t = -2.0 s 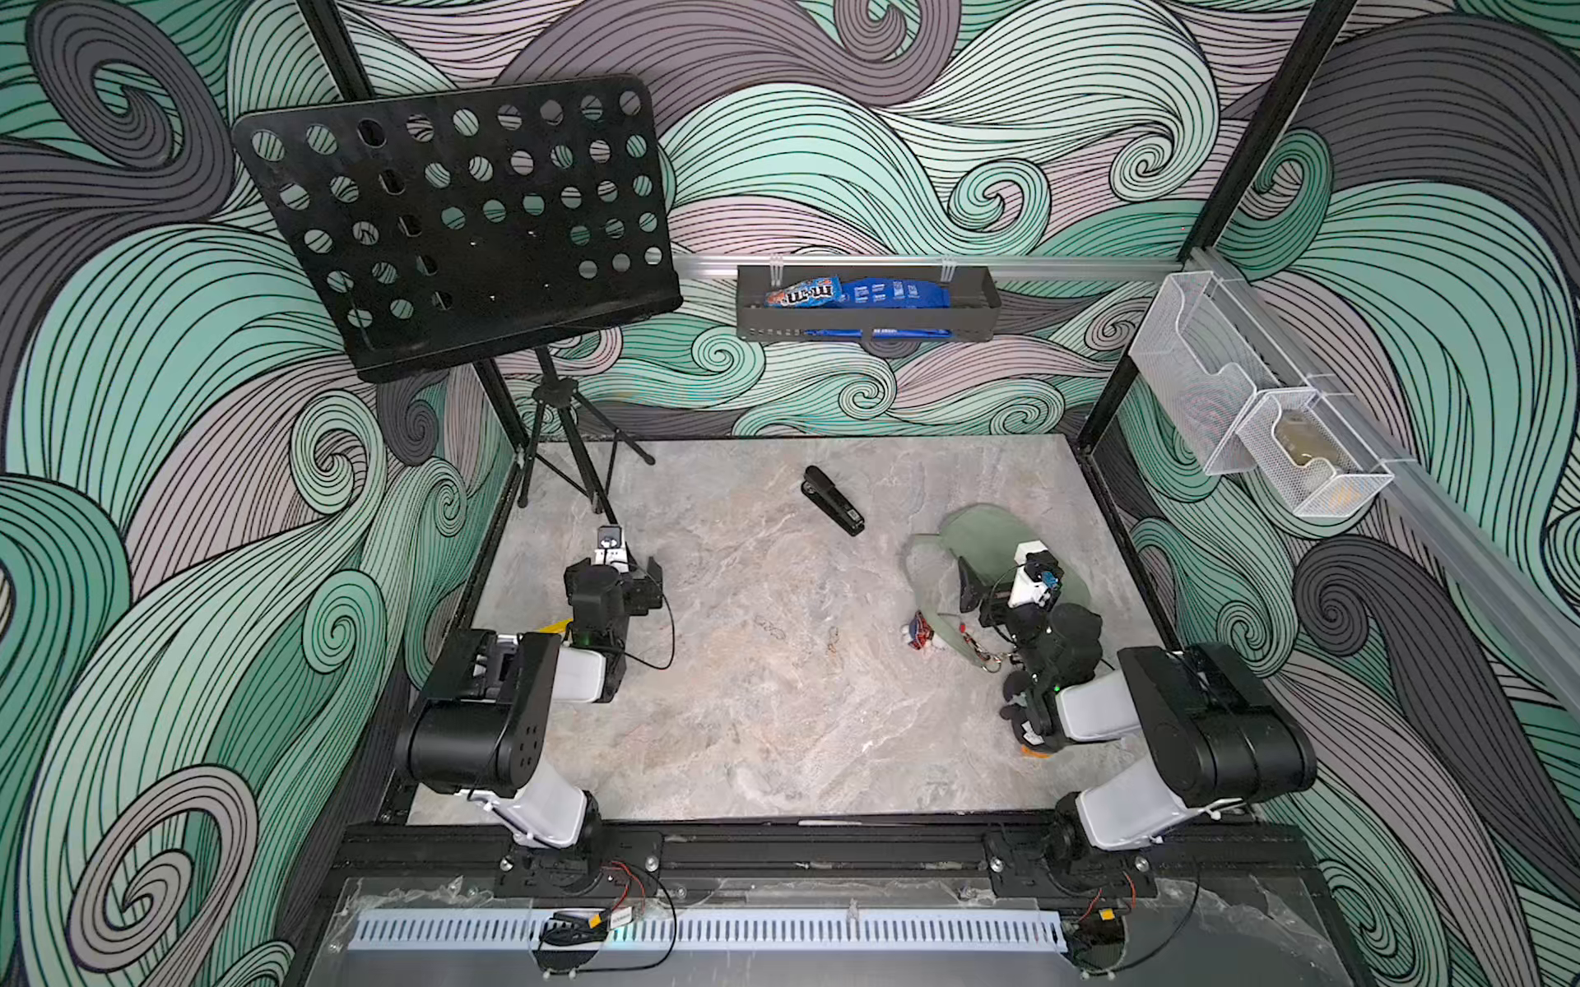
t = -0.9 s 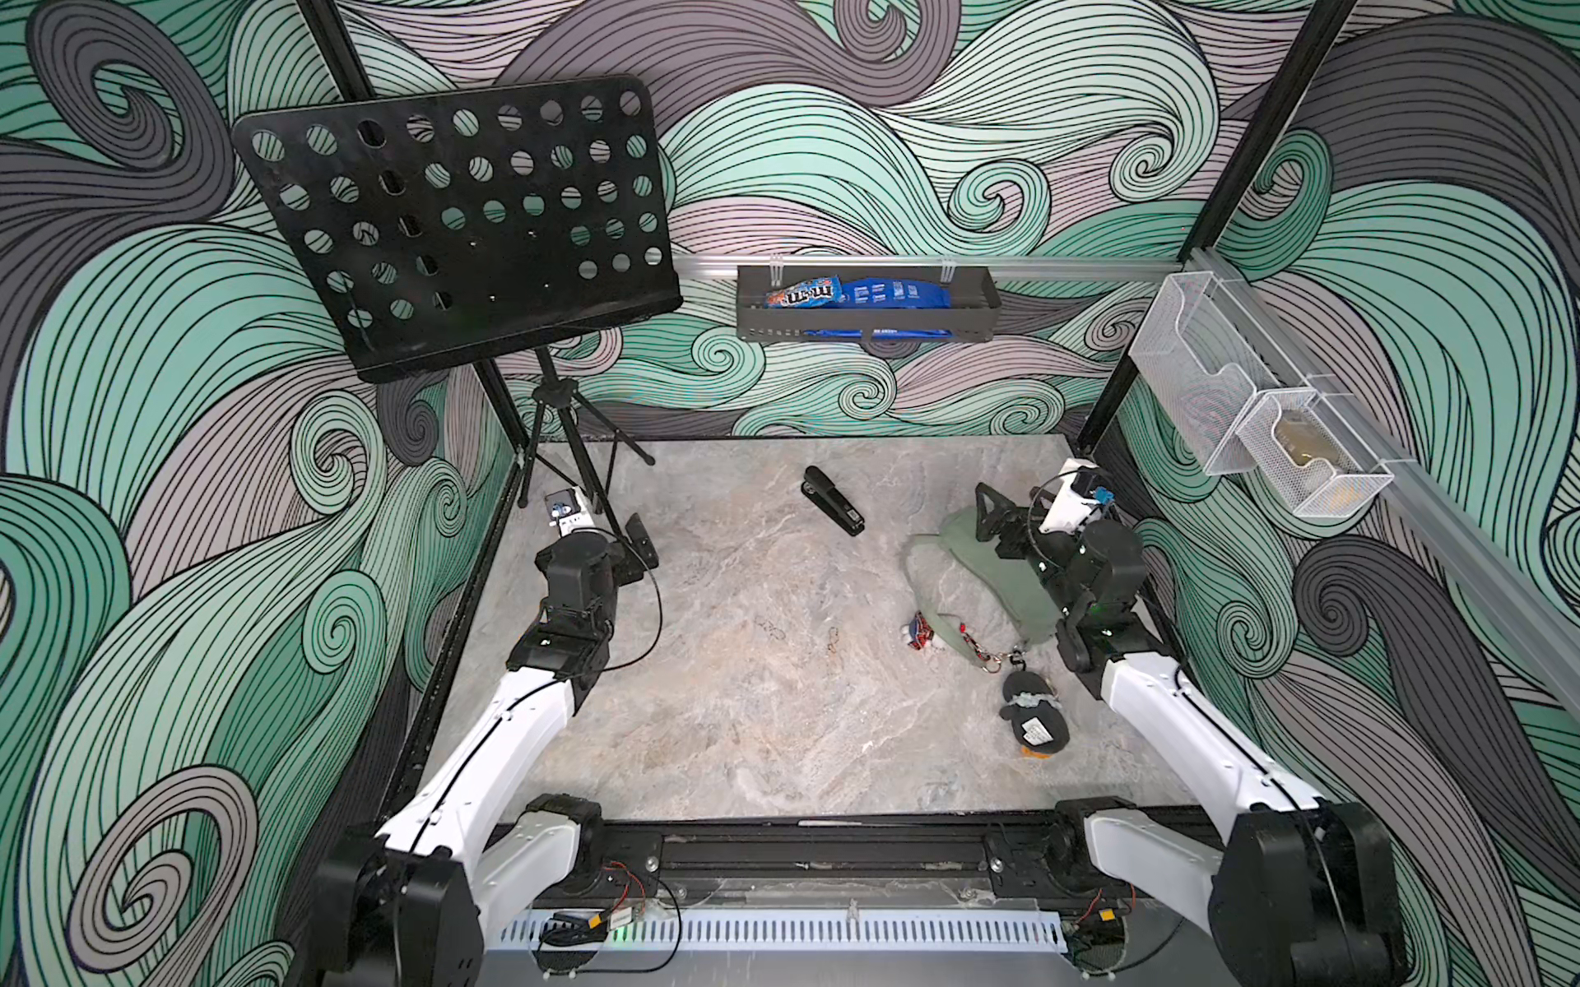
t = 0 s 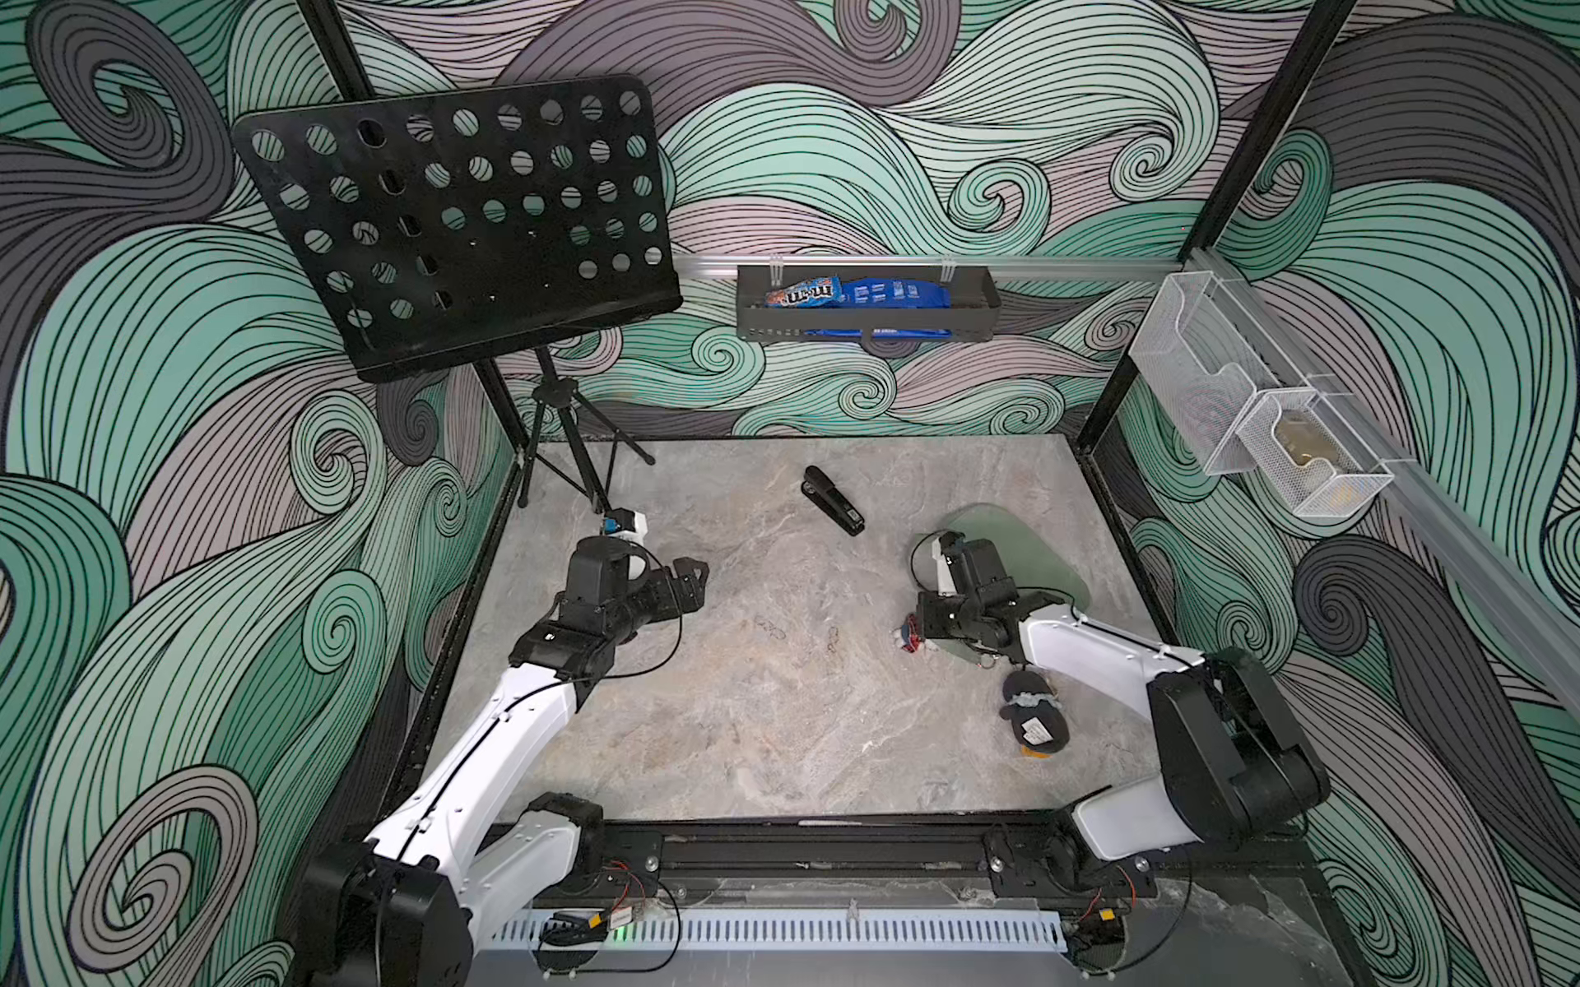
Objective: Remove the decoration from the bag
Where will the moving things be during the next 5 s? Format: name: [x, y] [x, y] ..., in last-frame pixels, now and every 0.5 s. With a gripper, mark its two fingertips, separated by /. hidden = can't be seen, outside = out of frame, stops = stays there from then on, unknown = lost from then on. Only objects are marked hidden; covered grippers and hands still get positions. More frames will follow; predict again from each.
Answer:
green fabric bag: [1002, 572] [921, 558] [851, 550] [941, 568] [880, 564] [887, 594] [899, 601] [909, 600] [891, 670] [870, 690] [889, 712]
red and white doll charm: [913, 634] [913, 645] [876, 657] [943, 696] [904, 698] [911, 727] [890, 720] [861, 696] [858, 665] [866, 652] [873, 670]
penguin plush charm: [1032, 713] [975, 692] [898, 678] [1005, 733] [921, 741] [957, 764] [921, 761] [865, 748] [832, 715] [822, 684] [834, 717]
robot's left gripper: [654, 581]/[705, 569] [690, 573]/[739, 573] [766, 577]/[798, 606] [856, 623]/[880, 666] [911, 653]/[929, 700] [909, 634]/[926, 668] [920, 650]/[926, 662] [909, 638]/[912, 643] [880, 606]/[884, 609] [872, 602]/[876, 605] [889, 622]/[893, 625]
robot's right gripper: [918, 612]/[923, 612] [919, 530]/[921, 530] [929, 498]/[930, 498] [938, 514]/[938, 513] [942, 537]/[942, 536] [924, 548]/[924, 548] [913, 551]/[912, 551] [922, 554]/[921, 550] [927, 612]/[932, 590] [902, 689]/[901, 655] [907, 684]/[907, 642]

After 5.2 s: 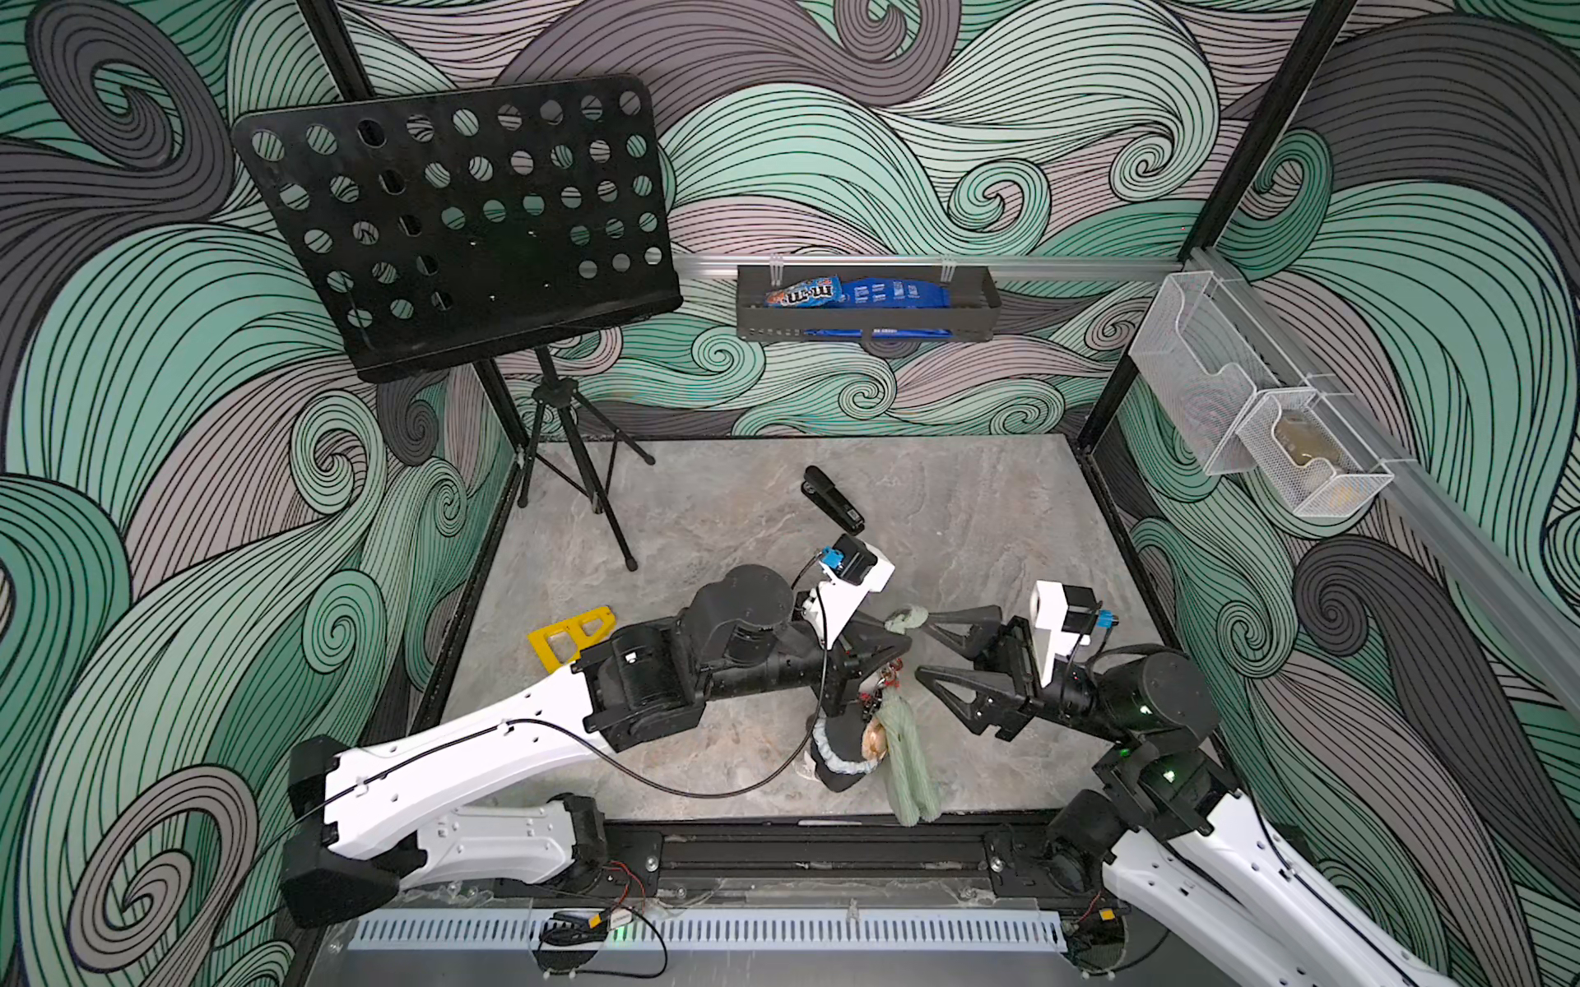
green fabric bag: [906, 730] [897, 734] [903, 723] [895, 719] [904, 725] [899, 724] [891, 723] [841, 716] [820, 701] stops
red and white doll charm: [876, 683] [876, 696] [879, 693] [887, 693] [889, 692] [870, 700] [847, 711] hidden hidden hidden hidden
penguin plush charm: [844, 745] [843, 742] [849, 743] [843, 733] [850, 744] [841, 750] [827, 755] [781, 761] [763, 748] stops
robot's left gripper: [903, 637]/[906, 641] [913, 666]/[915, 670] [896, 648]/[913, 684] [887, 646]/[901, 677] [894, 659]/[895, 661] [895, 628]/[895, 629] [871, 639]/[878, 653] [741, 624]/[785, 637] [666, 643]/[716, 639] [673, 681]/[712, 679] [697, 673]/[699, 673]
robot's right gripper: [916, 669]/[916, 621] [906, 653]/[904, 620] [909, 626]/[908, 625] [911, 627]/[911, 626] [920, 644]/[919, 638] [935, 657]/[930, 624] [931, 635]/[930, 634] [875, 633]/[881, 625] [789, 648]/[810, 641] [793, 641]/[816, 633] [805, 647]/[825, 636]

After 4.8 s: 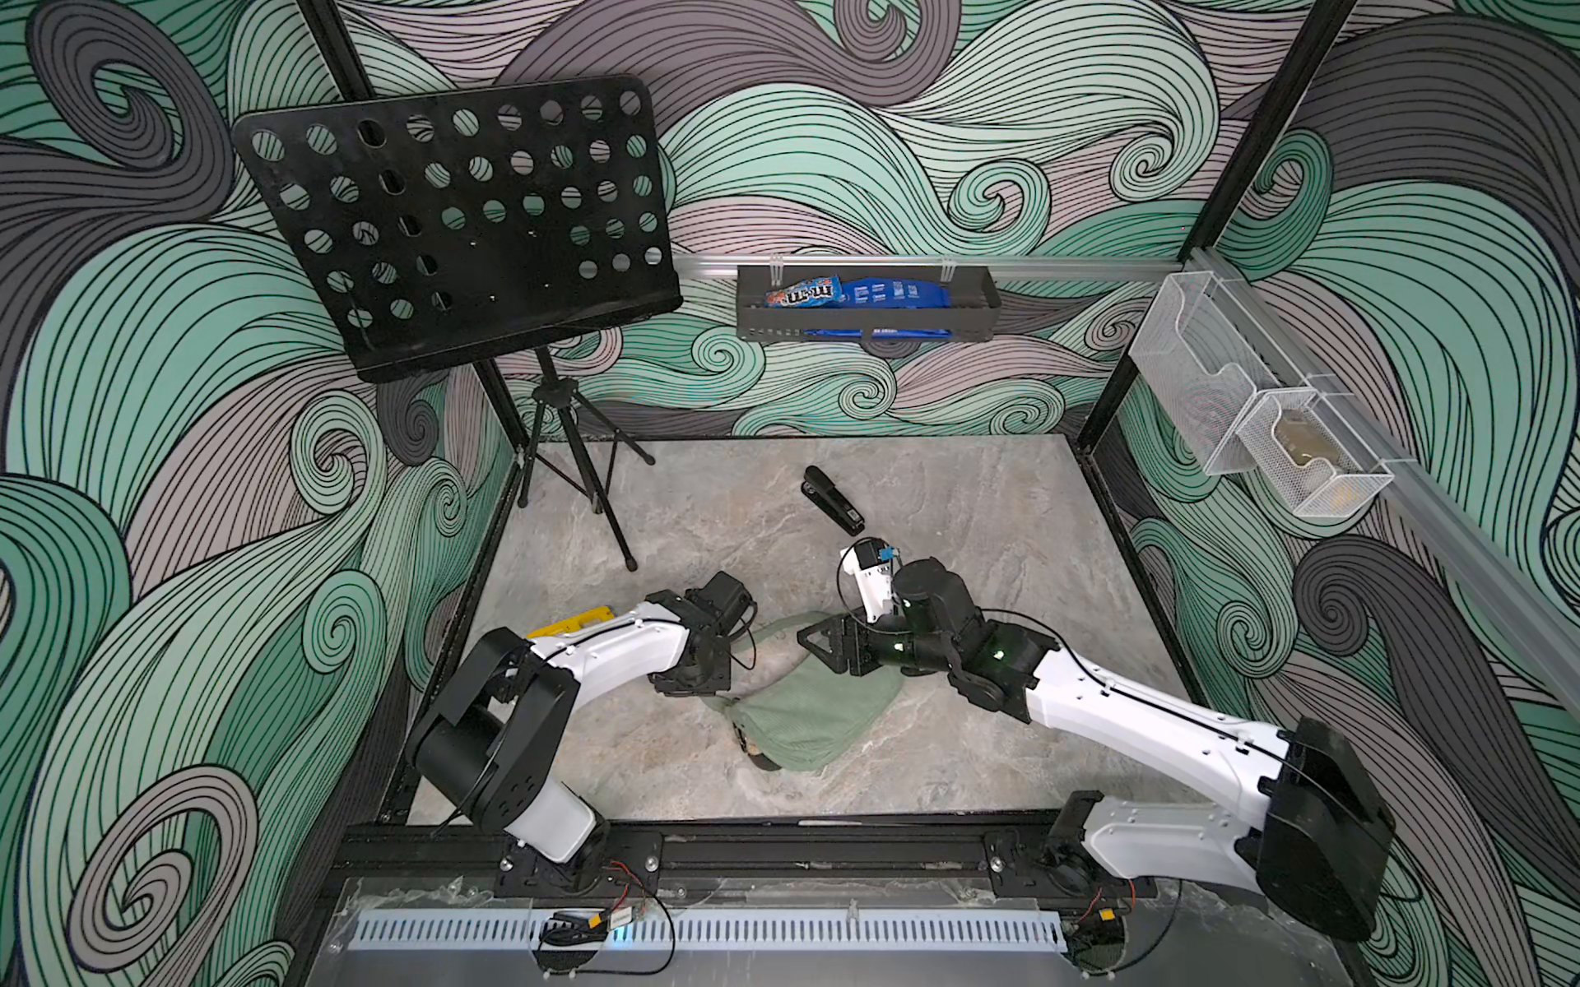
green fabric bag: [820, 701] [810, 688] [790, 637] [820, 666] [807, 659] [854, 693] [866, 711] [854, 728] [881, 733] [869, 749] [869, 751]
red and white doll charm: hidden hidden [733, 639] [787, 656] [787, 649] [795, 669] [817, 676] [837, 679] [857, 686] stops
penguin plush charm: [763, 748] [765, 735] [731, 686] [785, 713] [758, 691] [820, 730] [817, 748] [805, 750] [827, 750] stops
robot's left gripper: [690, 685]/[701, 685] [718, 605]/[720, 605] [779, 557]/[781, 557] [803, 562]/[805, 562] [816, 559]/[818, 559] [797, 573]/[829, 588] [837, 626]/[845, 644] [848, 643]/[849, 646] [878, 655]/[878, 658] stops
robot's right gripper: [799, 637]/[821, 629] [816, 657]/[830, 632] [800, 644]/[808, 610] [799, 641]/[805, 614] [805, 628]/[805, 626] [830, 627]/[830, 625] [850, 632]/[849, 630] [877, 658]/[870, 628] [889, 701]/[881, 652] [888, 702]/[885, 659] [876, 703]/[873, 685]

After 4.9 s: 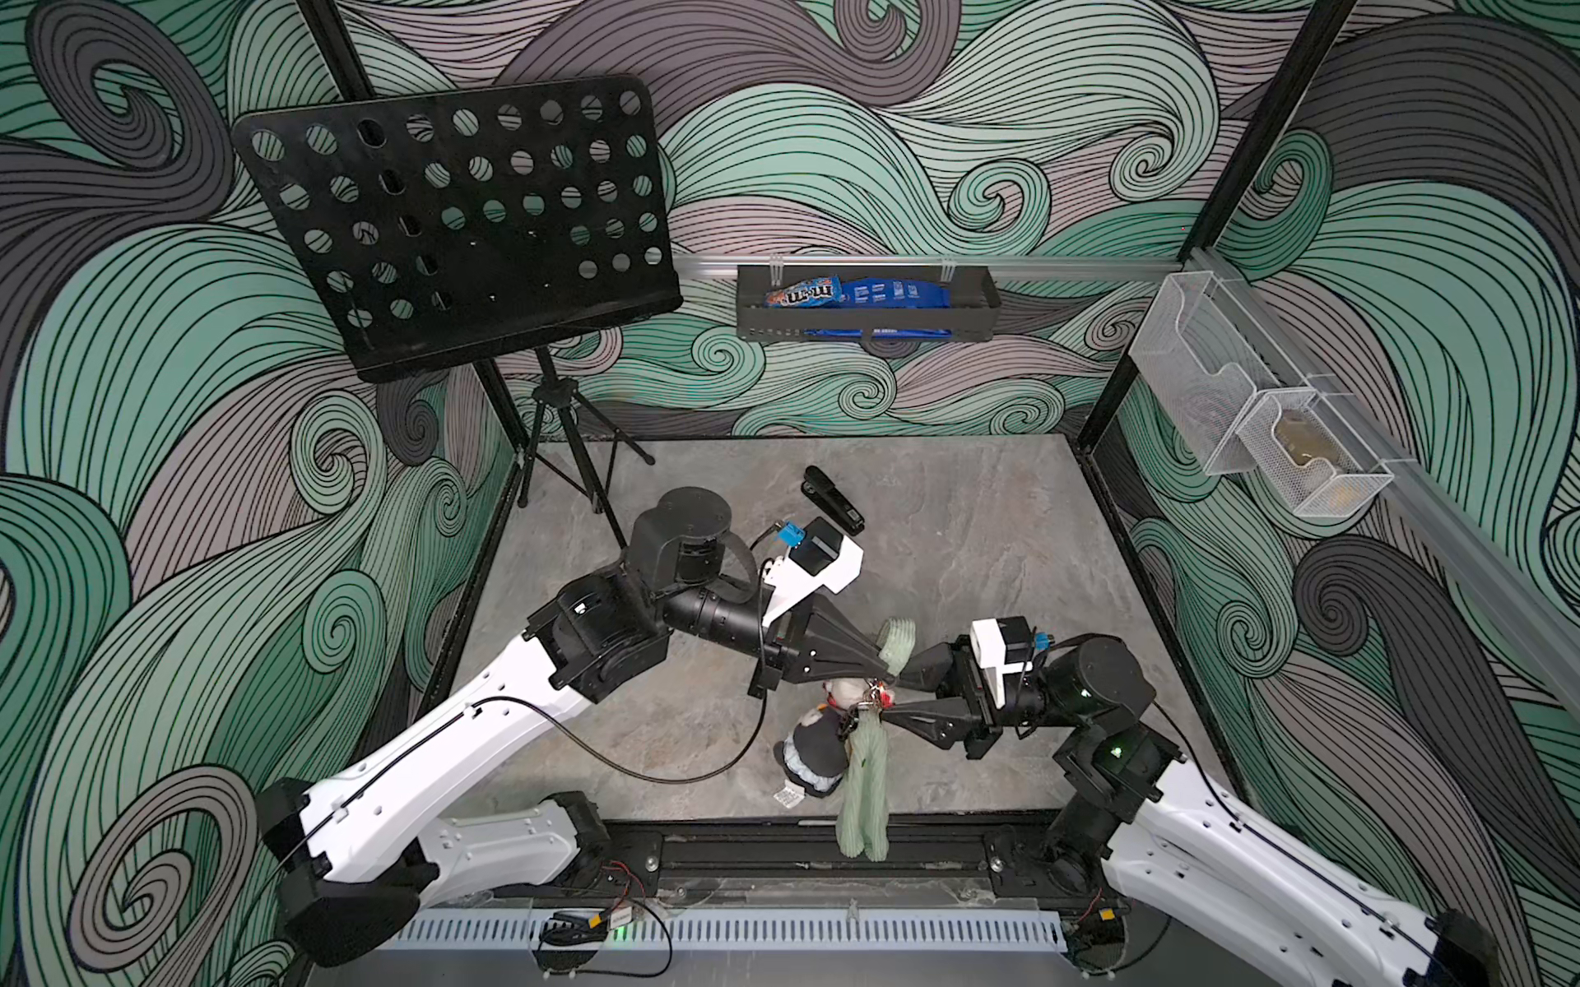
green fabric bag: [866, 753] [881, 738] [850, 675] [860, 698] [863, 722] [852, 736] [864, 750] [855, 769] stops
red and white doll charm: [857, 693] [877, 668] [889, 662] [894, 676] [883, 694] [854, 682] [852, 691] [854, 709] stops
penguin plush charm: [815, 753] [829, 753] [796, 688] [806, 718] [815, 743] [800, 747] [813, 763] [805, 774] stops
robot's left gripper: [882, 664]/[882, 667] [871, 641]/[871, 644] [852, 601]/[853, 604] [855, 617]/[856, 619] [853, 645]/[854, 648] [854, 649]/[854, 652] [853, 664]/[853, 667] [849, 684]/[849, 688] stops
robot's right gripper: [880, 712]/[874, 677] [896, 654]/[897, 650] [903, 667]/[903, 663] [897, 691]/[900, 649] [886, 700]/[886, 645] [860, 716]/[866, 648] [861, 711]/[864, 662] [857, 739]/[854, 680] [842, 735]/[838, 692] stops

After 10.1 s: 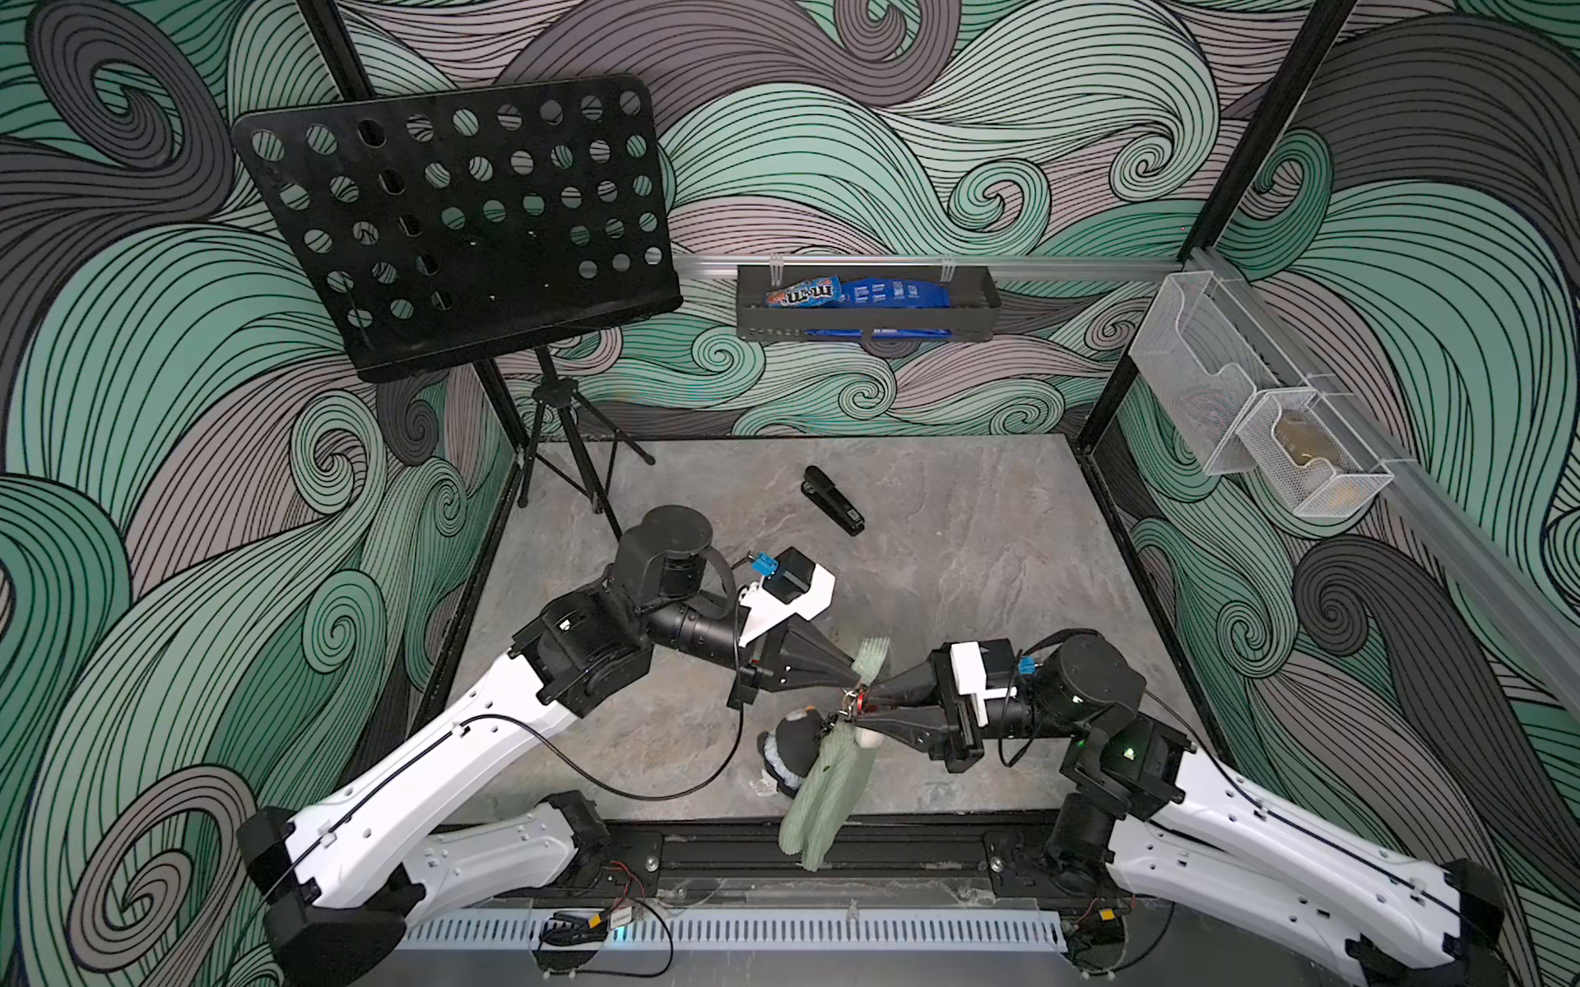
green fabric bag: [832, 767] [829, 764] [828, 761] [834, 750] [805, 692] [777, 634] [782, 630] [769, 625] [774, 628] [773, 617] [773, 580]
red and white doll charm: [864, 723] [872, 742] [879, 758] [880, 745] [883, 687] [886, 630] [892, 627] [907, 614] [891, 631] stops
penguin plush charm: [795, 750] [800, 741] [806, 735] [810, 745] hidden hidden [765, 661] [731, 655] [740, 667] [753, 663] [790, 649]
robot's left gripper: [855, 672]/[854, 675] [858, 669]/[857, 672] [862, 669]/[862, 672] [865, 667]/[865, 670] [844, 621]/[845, 623] [750, 555]/[753, 557] [733, 562]/[735, 563] [730, 566]/[732, 567] [732, 569]/[734, 570] [766, 579]/[768, 581] [783, 588]/[785, 588]
robot's right gripper: [854, 720]/[852, 700] [856, 722]/[854, 708] [853, 724]/[852, 713] [853, 720]/[851, 710] [859, 691]/[858, 682] [890, 583]/[894, 580] [915, 593]/[926, 591] [905, 589]/[920, 587] stops

